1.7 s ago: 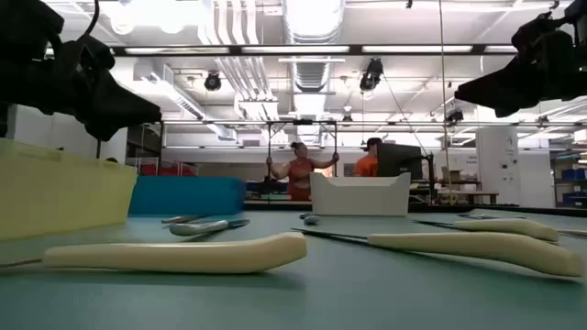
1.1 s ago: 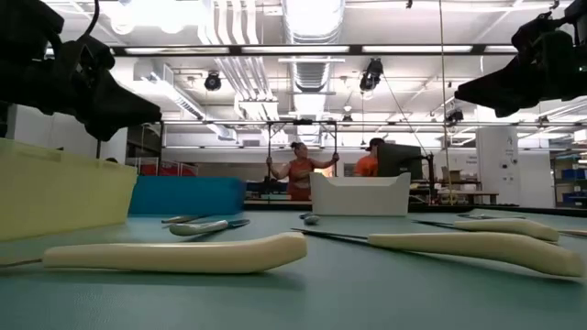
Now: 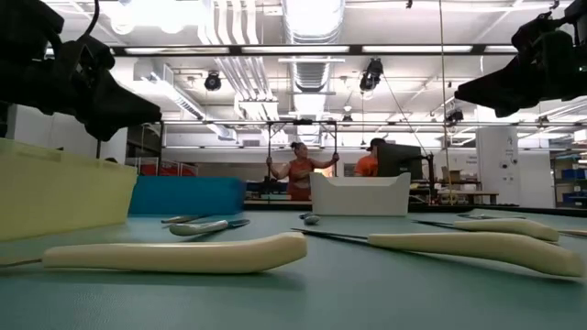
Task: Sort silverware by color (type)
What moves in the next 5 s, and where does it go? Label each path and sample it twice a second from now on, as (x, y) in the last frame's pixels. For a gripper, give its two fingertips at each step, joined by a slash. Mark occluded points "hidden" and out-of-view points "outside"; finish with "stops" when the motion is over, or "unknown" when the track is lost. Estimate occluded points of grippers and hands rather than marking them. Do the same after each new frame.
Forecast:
robot's left gripper: (160, 115)/(158, 111) (160, 115)/(158, 111) (160, 115)/(158, 111) (160, 115)/(158, 111) (160, 115)/(158, 111) (164, 81)/(163, 72) (151, 41)/(151, 34) (152, 53)/(154, 48) (144, 20)/(144, 13) (140, 16)/(140, 9) (140, 7)/(141, 1)
robot's right gripper: (455, 108)/(451, 112) (455, 108)/(452, 112) (455, 108)/(452, 112) (455, 108)/(452, 112) (455, 108)/(451, 112) (449, 89)/(447, 100) (432, 117)/(434, 130) (455, 145)/(465, 154) (490, 153)/(504, 156) (477, 163)/(490, 165) (457, 175)/(470, 177)

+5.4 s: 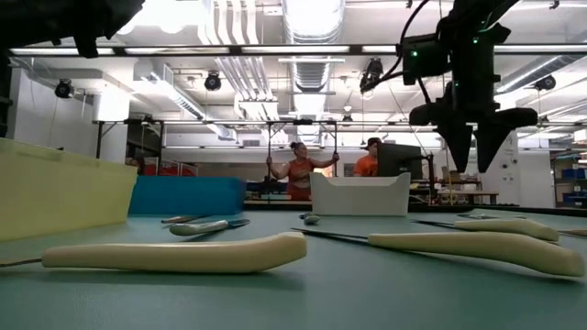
robot's right gripper: (465, 172)/(484, 172) (477, 186)/(500, 183) (471, 202)/(493, 199) (484, 225)/(502, 219) (486, 223)/(492, 221) (486, 217)/(490, 216) (471, 175)/(473, 174) (443, 135)/(444, 136) (464, 168)/(465, 168) (480, 200)/(481, 200) (474, 196)/(475, 196)

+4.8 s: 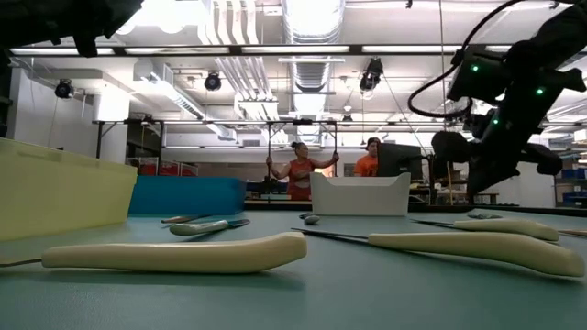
robot's right gripper: (471, 193)/(471, 193) (478, 206)/(483, 207) (473, 218)/(502, 218) (489, 233)/(504, 231) (492, 232)/(496, 231) (480, 202)/(480, 202) (477, 203)/(477, 204) (428, 182)/(434, 187) (383, 64)/(381, 91) (381, 69)/(380, 70) (464, 177)/(465, 177)

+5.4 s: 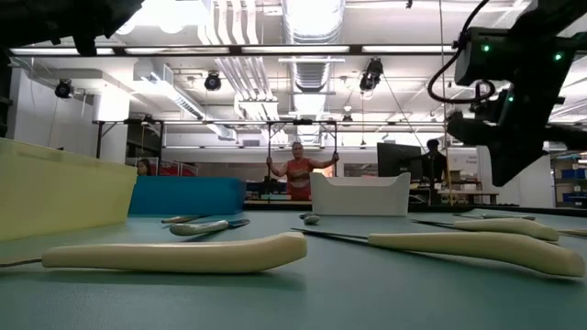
silver table knife: (495, 217) (495, 217) (495, 217) (491, 217) (486, 216) (485, 216) (485, 216) (485, 216) (484, 216) (482, 216) (484, 210)
robot's right gripper: (498, 186)/(499, 186) (489, 194)/(506, 194) (484, 214)/(503, 212) (491, 223)/(501, 221) (489, 214)/(491, 214) (484, 197)/(485, 197) (487, 210)/(507, 212) (476, 223)/(502, 226) (489, 230)/(501, 230) (489, 229)/(498, 230) (489, 210)/(497, 211)

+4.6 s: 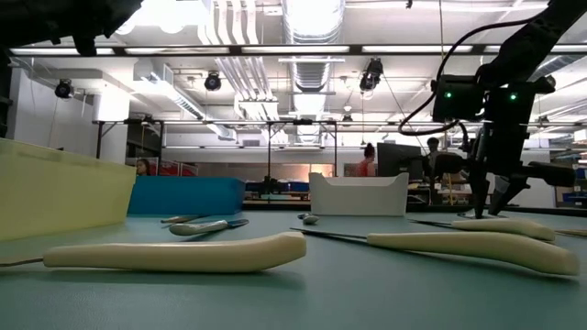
silver table knife: (482, 215) (485, 209) (487, 205) (487, 204) (487, 205) (485, 203) (469, 186) (463, 180) (397, 122) (323, 96) (241, 92)
robot's left gripper: (141, 2)/outside (141, 2)/outside (141, 2)/outside (141, 2)/outside (141, 2)/outside (141, 2)/outside (141, 2)/outside (140, 2)/outside (140, 1)/outside outside outside
robot's right gripper: (488, 227)/(496, 228) (487, 207)/(495, 208) (486, 206)/(494, 207) (486, 206)/(494, 207) (487, 206)/(495, 208) (482, 204)/(490, 206) (461, 182)/(469, 186) (464, 181)/(471, 185) (392, 118)/(396, 125) (321, 95)/(323, 103) (226, 74)/(229, 83)

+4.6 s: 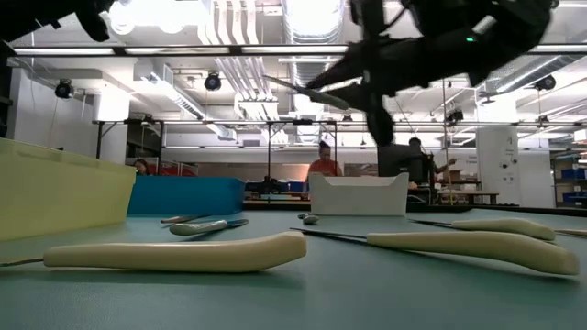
silver table knife: (309, 93) (224, 92) (138, 91) (103, 100) (81, 111) (59, 122) (39, 133) hidden hidden hidden hidden
robot's left gripper: outside outside outside outside outside outside outside outside outside outside (222, 69)/(223, 65)
robot's right gripper: (303, 91)/(305, 99) (206, 67)/(209, 77) (130, 80)/(134, 90) (79, 90)/(86, 101) (49, 96)/(58, 107) (51, 111)/(61, 122) (53, 110)/(66, 124) (42, 96)/(69, 123) (221, 77)/(231, 80) (317, 77)/(321, 81) (380, 116)/(386, 121)

